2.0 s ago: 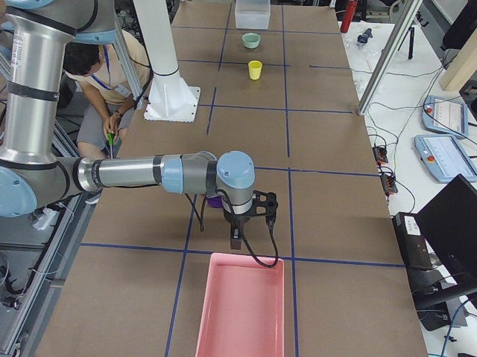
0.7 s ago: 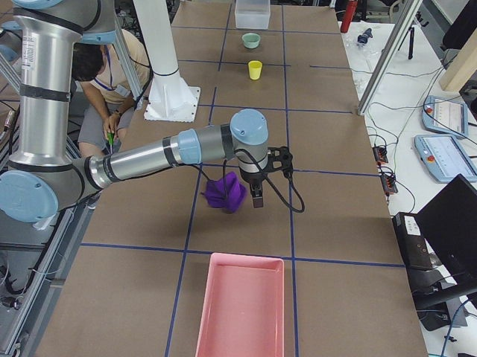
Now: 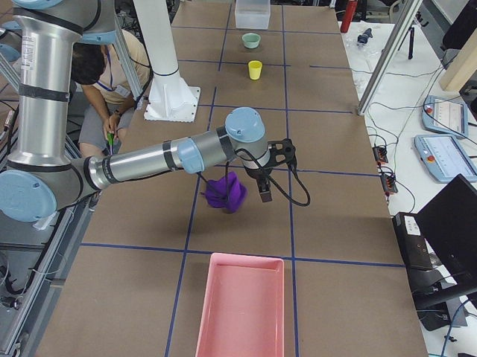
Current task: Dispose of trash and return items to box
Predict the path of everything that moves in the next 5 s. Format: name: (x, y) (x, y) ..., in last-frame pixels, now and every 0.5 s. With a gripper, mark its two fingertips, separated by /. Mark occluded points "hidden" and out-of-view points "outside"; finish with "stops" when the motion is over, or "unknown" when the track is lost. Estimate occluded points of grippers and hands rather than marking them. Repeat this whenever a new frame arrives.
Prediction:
yellow cup: (255, 70) (255, 70) (255, 70) (255, 69) (255, 67) (257, 63) (267, 27) (272, 7) hidden (245, 4) (244, 11)
robot's left gripper: (284, 1)/(276, 5) (269, 27)/(266, 28) (262, 46)/(263, 50) (258, 56)/(259, 60) (253, 63)/(254, 66) (256, 59)/(256, 59) (272, 22)/(272, 22) outside outside outside (244, 10)/(244, 10)
robot's right gripper: (264, 173)/(269, 198) (263, 176)/(270, 200) (263, 179)/(269, 203) (262, 180)/(268, 204) (261, 181)/(266, 205) (259, 183)/(265, 208) (261, 179)/(268, 203) (261, 166)/(269, 188) (257, 152)/(263, 174) stops

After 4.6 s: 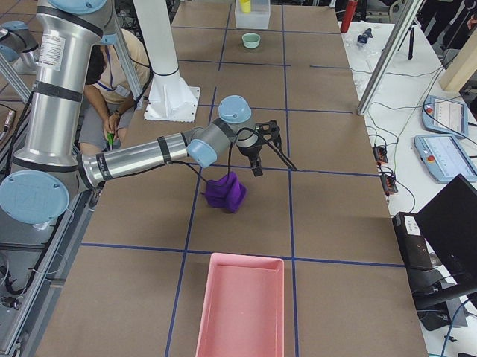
yellow cup: (245, 4) (243, 13) (241, 19) stops
purple cloth: (225, 193) (225, 193) (225, 193) (225, 193) (225, 193) (229, 199) (238, 217) (242, 250) (242, 297) (245, 296) (246, 295)
robot's left gripper: (247, 3)/(246, 3) (244, 11)/(243, 12) (248, 11)/(244, 13) (264, 5)/(255, 10) (274, 0)/(265, 6) outside/(271, 4) outside/(277, 1) outside outside outside/(276, 5) (267, 20)/(265, 25)
robot's right gripper: (255, 153)/(260, 173) (253, 153)/(258, 173) (249, 155)/(254, 174) (245, 158)/(248, 176) (233, 170)/(235, 185) (231, 183)/(232, 185) (246, 198)/(246, 198) (251, 250)/(252, 251) (249, 257)/(254, 270) (267, 205)/(271, 233) (269, 183)/(273, 207)

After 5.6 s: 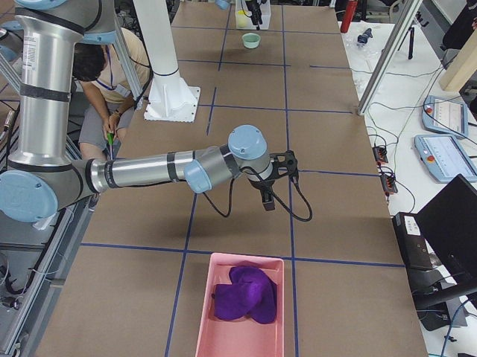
pale green bowl: (251, 40) (251, 40) (251, 39) (252, 31) (254, 23) (258, 14) (262, 5) (261, 6) (259, 10) (257, 14) (256, 15)
robot's left gripper: (260, 27)/(258, 33) (257, 32)/(254, 37) (254, 39)/(253, 41) (253, 35)/(252, 36) (259, 14)/(259, 14) outside outside (262, 2)/(262, 2) (259, 5)/(257, 6) outside/(257, 5) outside

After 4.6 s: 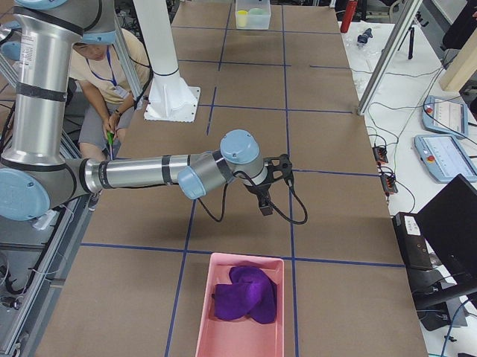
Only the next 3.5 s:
robot's right gripper: (265, 186)/(270, 210) (260, 191)/(265, 215) (255, 199)/(257, 222) (250, 206)/(253, 230) (242, 210)/(245, 235) (245, 214)/(246, 239) (253, 218)/(252, 243) (252, 219)/(251, 245)

